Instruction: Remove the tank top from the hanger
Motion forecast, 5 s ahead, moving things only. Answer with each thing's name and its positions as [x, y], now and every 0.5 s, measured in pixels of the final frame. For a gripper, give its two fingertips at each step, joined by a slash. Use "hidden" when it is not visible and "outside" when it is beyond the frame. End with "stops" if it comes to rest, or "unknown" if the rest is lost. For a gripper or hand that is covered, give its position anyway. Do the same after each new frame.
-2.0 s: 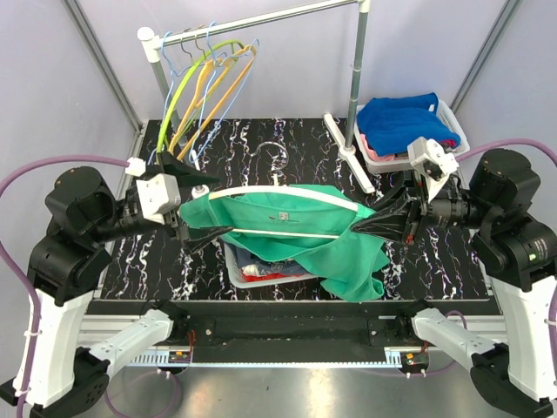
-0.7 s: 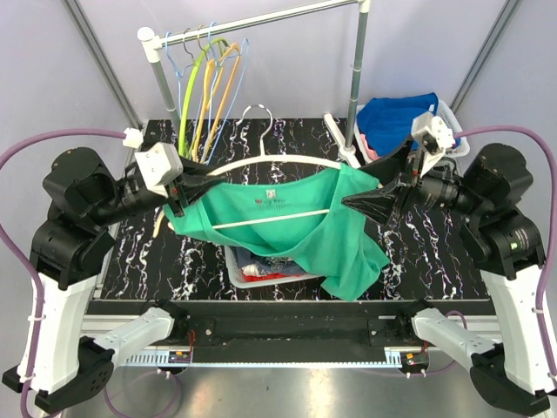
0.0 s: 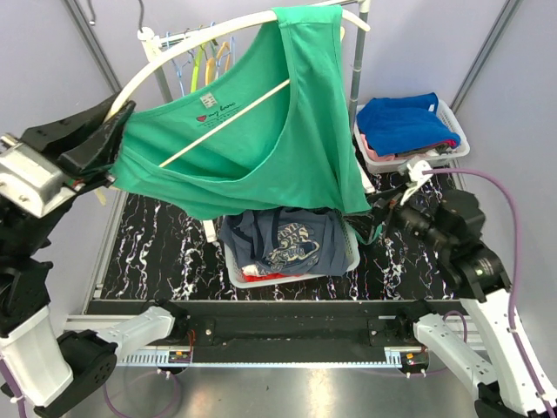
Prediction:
green tank top: [252, 139] [239, 135] [235, 131] [232, 134] [241, 165] [253, 200] [257, 209] [257, 209] [258, 210] [263, 212] [265, 218]
cream hanger with metal hook: [222, 78] [205, 65] [205, 68] [194, 68] [218, 99] [239, 143] [244, 155] [245, 156] [246, 157] [250, 163] [255, 173]
robot's left gripper: [126, 91]/[131, 95] [92, 83]/[98, 87] [90, 86]/[96, 91] [71, 86]/[78, 91] [113, 112]/[119, 116] [188, 149]/[191, 152] [192, 149]/[195, 152] [193, 150]/[196, 153] [196, 150]/[199, 153] [192, 159]/[195, 162] [189, 171]/[192, 175]
robot's right gripper: [345, 215]/[368, 197] [334, 202]/[350, 187] [322, 166]/[322, 166] [321, 159]/[321, 159] [308, 180]/[308, 179] [325, 192]/[341, 184] [344, 173]/[364, 163] [320, 172]/[335, 161] [317, 166]/[319, 164] [357, 152]/[357, 152] [373, 147]/[373, 147]

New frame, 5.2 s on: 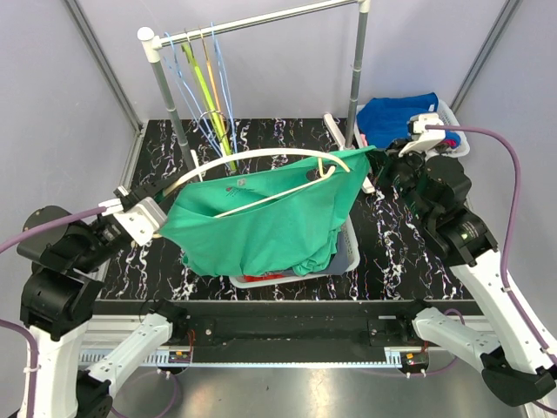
green tank top: [265, 219] [257, 232] [263, 238] [262, 239] [263, 236] [266, 227] [272, 230] [272, 228] [273, 228] stops
cream hanger with metal hook: [257, 176] [259, 172] [270, 192] [272, 201] [277, 195] [295, 184] [302, 192] [307, 187] [309, 188] [313, 191] [322, 197]
robot's left gripper: [188, 172]/[190, 175] [193, 164]/[196, 168] [219, 175]/[220, 179] [220, 182]/[222, 185] [218, 176]/[220, 180] [199, 159]/[226, 203] [207, 175]/[230, 214] [215, 192]/[236, 229] [239, 200]/[255, 234] [235, 200]/[237, 203] [227, 188]/[246, 224]
robot's right gripper: [370, 150]/[370, 150] [338, 201]/[353, 186] [362, 208]/[380, 175] [337, 208]/[347, 178] [340, 204]/[341, 200] [370, 202]/[370, 201] [375, 215]/[375, 215] [381, 211]/[382, 210] [382, 211]/[382, 211] [394, 220]/[394, 219] [406, 233]/[407, 233]

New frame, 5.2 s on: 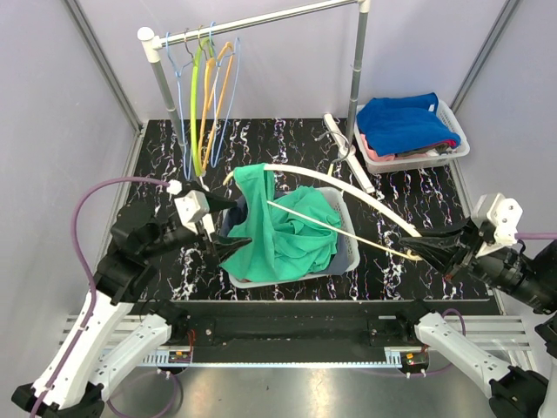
cream hanger with metal hook: [326, 200] [313, 195] [320, 198] [379, 172] [356, 129] [322, 87] [303, 65] [295, 71] [297, 73] [301, 75] [296, 75]
robot's left gripper: [238, 204]/[253, 237] [249, 209]/[258, 233] [227, 201]/[227, 201] [226, 180]/[232, 186] [256, 152]/[272, 179] [242, 172]/[260, 206] [235, 181]/[251, 217] [230, 184]/[247, 220] [221, 174]/[242, 209] [218, 174]/[241, 208] [212, 170]/[237, 203]
robot's right gripper: [403, 230]/[403, 230] [388, 221]/[388, 220] [397, 231]/[397, 230] [439, 226]/[440, 225] [392, 150]/[393, 150] [358, 114]/[358, 113] [341, 92]/[341, 91] [332, 91]/[333, 91] [329, 120]/[346, 111] [348, 142]/[382, 130] [293, 224]/[311, 197]

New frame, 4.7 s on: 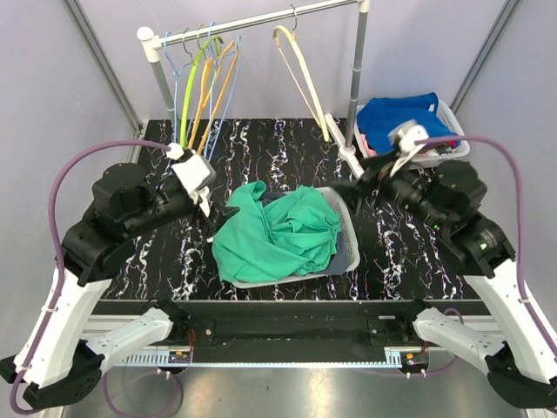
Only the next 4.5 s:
green tank top: [274, 234] [274, 234] [272, 238] [282, 234] [298, 233] [290, 238] [284, 242] stops
cream hanger with metal hook: [301, 76] [293, 75] [293, 76] [295, 75] [292, 75] stops
robot's left gripper: [215, 173]/[239, 207] [211, 169]/[237, 202] [210, 168]/[236, 201] [208, 168]/[234, 201] [208, 168]/[234, 202] [208, 168]/[234, 201] [206, 168]/[232, 202] [204, 168]/[231, 202] [206, 173]/[233, 205] [192, 189]/[221, 219]
robot's right gripper: [331, 182]/[358, 161] [276, 241]/[292, 215] [261, 256]/[276, 234] [278, 234]/[278, 234] [325, 217]/[325, 217] [300, 229]/[300, 229] [264, 238]/[264, 238] [262, 250]/[264, 249] [264, 234]/[286, 214] [329, 201]/[363, 193]

